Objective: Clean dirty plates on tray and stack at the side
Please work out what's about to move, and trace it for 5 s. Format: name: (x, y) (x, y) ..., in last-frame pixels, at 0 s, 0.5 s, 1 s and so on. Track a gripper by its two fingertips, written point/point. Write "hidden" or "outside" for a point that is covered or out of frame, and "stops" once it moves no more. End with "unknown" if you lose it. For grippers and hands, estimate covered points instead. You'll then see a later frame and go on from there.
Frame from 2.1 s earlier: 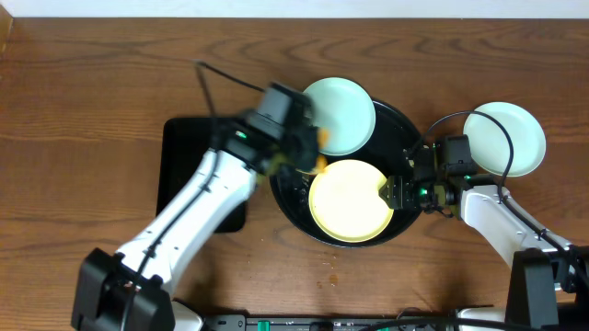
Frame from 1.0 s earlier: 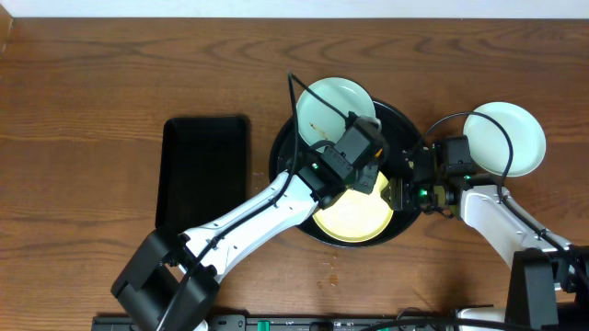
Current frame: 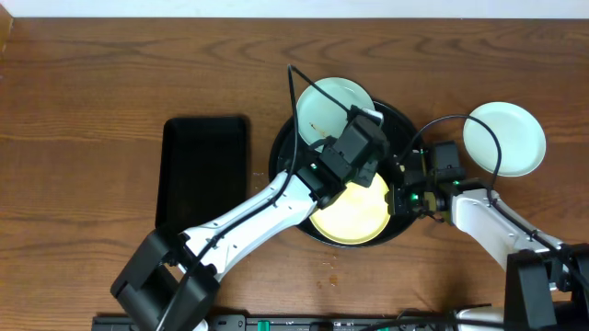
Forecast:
yellow plate: (349, 202) (353, 199) (357, 196) (362, 193) (363, 180) (352, 164) (343, 140) (345, 128) (333, 130) (318, 136) (314, 145)
yellow and green sponge: (369, 160) (312, 158) (255, 156) (198, 154) (199, 158) (204, 160) (228, 160) (251, 158) (278, 162) (297, 162) (297, 146)
robot's left gripper: (362, 149)/(364, 150) (304, 120)/(307, 121) (214, 141)/(216, 141) (189, 148)/(191, 148) (192, 151)/(194, 150) (196, 156)/(198, 156) (233, 159)/(235, 159) (252, 158)/(254, 158) (281, 157)/(283, 157) (306, 160)/(307, 161) (299, 147)/(300, 147)
robot's right gripper: (387, 199)/(387, 199) (390, 199)/(390, 199) (404, 182)/(404, 182) (403, 188)/(403, 188) (403, 168)/(403, 168) (389, 144)/(389, 144) (377, 127)/(377, 127) (379, 119)/(379, 119) (368, 118)/(368, 118) (349, 121)/(349, 121) (345, 125)/(345, 125)

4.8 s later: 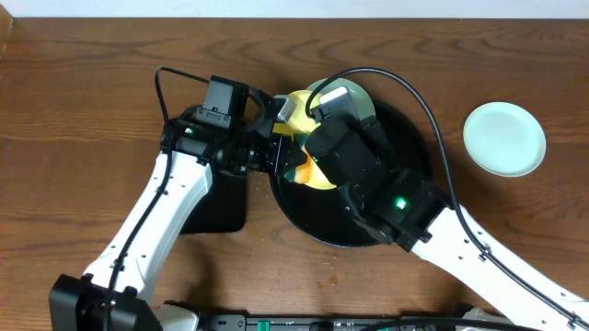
yellow plate: (313, 140) (320, 148) (355, 133) (379, 138) (395, 134) (509, 116) (500, 132) (501, 135) stops
pale green plate: (335, 116) (335, 116) (335, 116) (335, 116) (335, 116) (335, 116) (335, 116) (335, 116) (335, 116) (336, 123) (338, 130)
yellow and green sponge: (301, 159) (290, 133) (264, 127) (218, 153) (213, 157) (212, 160) stops
robot's left gripper: (303, 158)/(305, 158) (290, 131)/(292, 132) (265, 124)/(267, 124) (213, 153)/(215, 153) (209, 155)/(211, 154) (208, 158)/(210, 157) stops
robot's right gripper: (348, 122)/(348, 122) (346, 127)/(346, 127) (391, 111)/(391, 111) (418, 115)/(418, 115) (435, 114)/(435, 114) (568, 119)/(568, 119) (544, 134)/(550, 138) (501, 118)/(515, 125) (376, 94)/(394, 88) (362, 106)/(373, 103) (369, 110)/(369, 110)

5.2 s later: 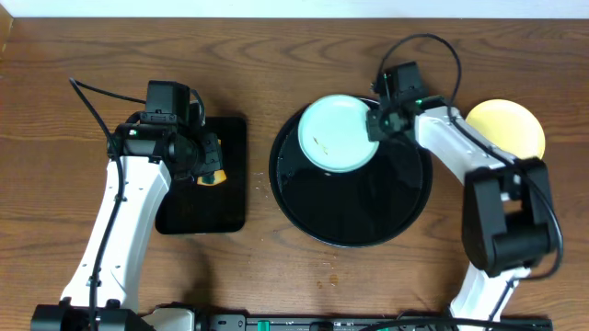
pale green plate: (339, 133) (342, 146) (346, 158) (349, 166) stops
yellow and green sponge: (212, 165) (215, 159) (218, 154) (252, 147) (318, 139) (331, 145) (334, 146) (336, 149) (339, 152) (344, 162) (350, 177)
robot's left gripper: (208, 162)/(210, 161) (208, 162)/(210, 161) (209, 158)/(211, 158) (244, 134)/(246, 134) (318, 145)/(320, 145) (328, 144)/(330, 145) (331, 142)/(332, 142) (330, 146)/(331, 147) (333, 149)/(334, 150) (337, 155)/(339, 156) (344, 178)/(345, 179)
robot's right gripper: (379, 131)/(379, 131) (389, 165)/(391, 166) (382, 152)/(395, 152) (388, 166)/(388, 166) (387, 176)/(387, 176) (382, 157)/(394, 156) (391, 157)/(391, 157) stops

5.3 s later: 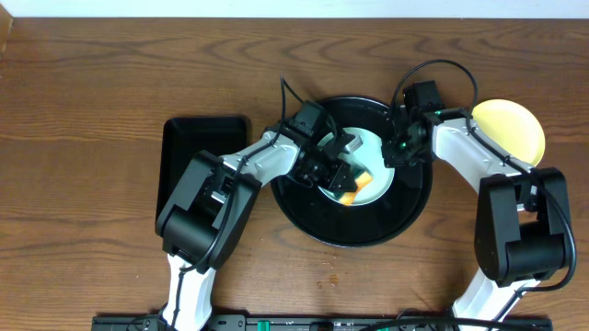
pale green plate: (353, 166) (352, 166) (358, 147) (364, 128) (378, 121) (392, 115) (406, 109) (486, 113) (522, 124) (504, 137) (504, 137)
yellow and green sponge: (354, 186) (324, 106) (259, 139) (194, 173) (197, 175) (199, 177) stops
robot's left gripper: (356, 187)/(357, 188) (315, 107)/(317, 108) (208, 153)/(212, 153) (190, 168)/(194, 167) (191, 169)/(195, 169) (183, 171)/(203, 167) (175, 173)/(211, 165) stops
robot's right gripper: (389, 159)/(390, 158) (387, 161)/(389, 161) (403, 133)/(403, 133) (400, 116)/(400, 116) (397, 116)/(397, 116) (395, 116)/(395, 116) (448, 99)/(448, 99) (570, 116)/(570, 116) (549, 134)/(565, 149) (487, 115)/(512, 126) (390, 151)/(423, 151)

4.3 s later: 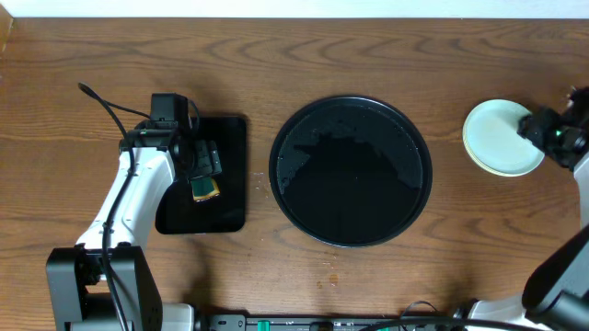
robot's left gripper: (174, 173)/(212, 165) (174, 173)/(212, 165) (174, 173)/(212, 165) (174, 174)/(212, 165) (174, 174)/(212, 165) (174, 174)/(212, 165) (174, 174)/(212, 165) (174, 174)/(212, 165) (153, 153)/(197, 142) (134, 215)/(185, 201) (141, 177)/(192, 173)
robot's right gripper: (521, 118)/(543, 133) (409, 144)/(443, 149) (388, 152)/(421, 152) (419, 119)/(470, 99) (446, 187)/(512, 173) (421, 190)/(473, 180) (419, 194)/(468, 184) stops

